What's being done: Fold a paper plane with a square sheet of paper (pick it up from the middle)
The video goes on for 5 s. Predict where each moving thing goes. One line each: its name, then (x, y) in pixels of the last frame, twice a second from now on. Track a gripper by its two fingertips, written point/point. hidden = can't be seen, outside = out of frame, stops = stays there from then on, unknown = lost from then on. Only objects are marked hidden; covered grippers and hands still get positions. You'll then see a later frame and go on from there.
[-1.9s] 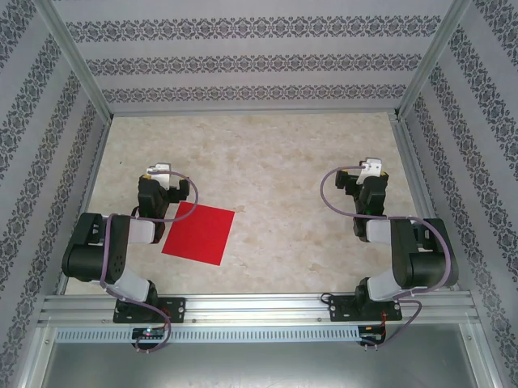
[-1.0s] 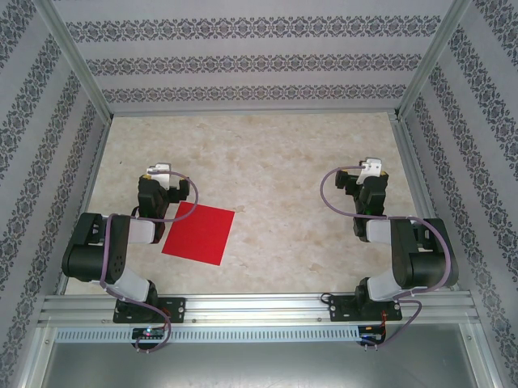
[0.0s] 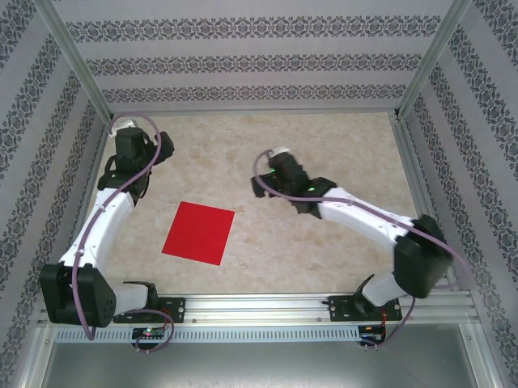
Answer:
red square paper sheet: (199, 232) (199, 232) (199, 232) (236, 219) (272, 206) (279, 203) (279, 203) (283, 212) stops
robot's left gripper: (135, 155)/(162, 140) (131, 164)/(156, 147) (131, 167)/(155, 149) (133, 169)/(157, 151) (137, 170)/(160, 153) (140, 170)/(163, 153) (145, 171)/(167, 154) (150, 171)/(171, 153) (155, 172)/(175, 154) (160, 174)/(180, 158) (160, 174)/(180, 157)
robot's right gripper: (258, 181)/(287, 174) (209, 217)/(230, 198) (210, 226)/(228, 206) (224, 213)/(246, 199) (283, 200)/(310, 199) (272, 190)/(298, 190) (273, 195)/(298, 196) (282, 209)/(307, 218) (266, 210)/(293, 206) (269, 215)/(294, 206) (269, 219)/(294, 210)

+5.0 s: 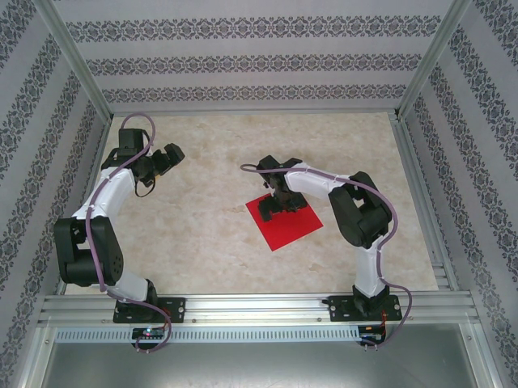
red square paper sheet: (284, 215) (284, 214) (279, 212) (260, 207) (262, 206) (264, 205) stops
robot's left gripper: (160, 174)/(180, 157) (160, 174)/(180, 157) (161, 174)/(182, 157) (178, 185)/(199, 170) (192, 184)/(213, 172) (198, 185)/(219, 174) (211, 191)/(228, 182) (230, 191)/(243, 184) (236, 194)/(248, 188) (229, 192)/(240, 186) (236, 190)/(245, 185)
robot's right gripper: (269, 219)/(294, 210) (270, 219)/(292, 211) (274, 216)/(287, 213) (246, 199)/(254, 201) (247, 196)/(256, 199) (262, 202)/(280, 205) (267, 199)/(285, 203) (267, 201)/(286, 205) stops

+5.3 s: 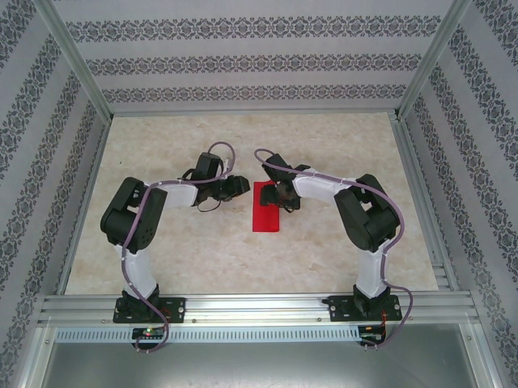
robot's left gripper: (243, 192)/(250, 188) (253, 193)/(256, 192) (257, 194)/(258, 194) (256, 196)/(256, 196) stops
robot's right gripper: (267, 205)/(287, 207) (267, 205)/(287, 207) (267, 205)/(287, 208) (266, 206)/(287, 208) (266, 206)/(287, 208) (266, 206)/(287, 208) (265, 204)/(286, 207) (270, 192)/(280, 196) (263, 197)/(263, 197) (264, 200)/(264, 200) (266, 202)/(266, 202)

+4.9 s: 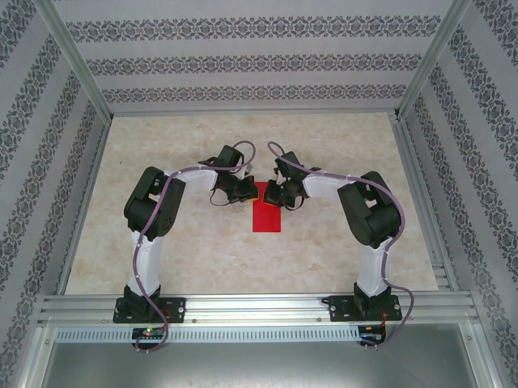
robot's right gripper: (266, 202)/(266, 202) (275, 206)/(275, 206) (277, 199)/(278, 199) (268, 197)/(268, 197) (285, 197)/(285, 197) (264, 189)/(264, 189) (273, 190)/(273, 190) (280, 181)/(280, 181) (272, 185)/(272, 185) (284, 178)/(284, 179) (271, 198)/(271, 198)

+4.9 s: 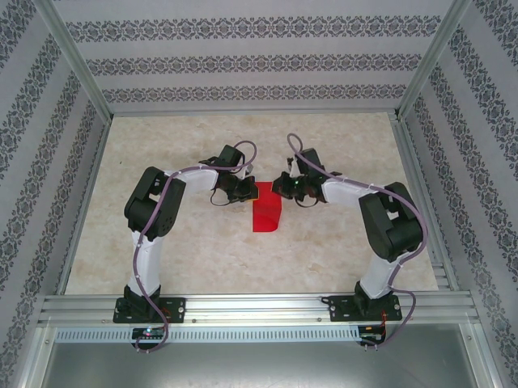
robot's right gripper: (272, 189)/(273, 189) (271, 207)/(271, 208) (271, 212)/(271, 212) (272, 216)/(272, 216) (273, 222)/(273, 222) (267, 226)/(267, 226) (268, 229)/(268, 229) (268, 225)/(268, 225) (266, 216)/(267, 216) (272, 228)/(272, 228) (265, 232)/(266, 233)

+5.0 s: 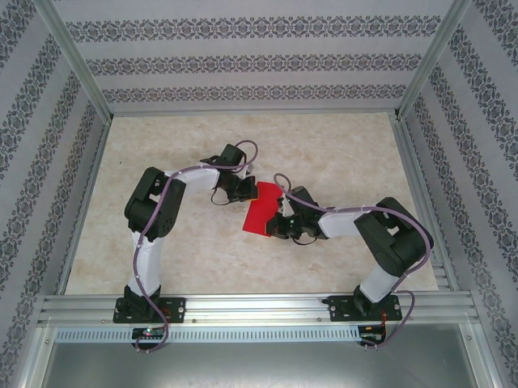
red square paper sheet: (264, 209) (248, 204) (248, 203) (249, 203) (268, 203) stops
robot's left gripper: (255, 198)/(256, 198) (230, 183)/(234, 181) (216, 190)/(222, 187) (226, 197)/(233, 194) (252, 211)/(256, 210) (261, 220)/(262, 220) stops
robot's right gripper: (265, 232)/(265, 233) (247, 221)/(247, 221) (249, 192)/(249, 192) (262, 192)/(263, 193) (291, 209)/(293, 209) (273, 199)/(273, 199) (268, 210)/(268, 210) stops

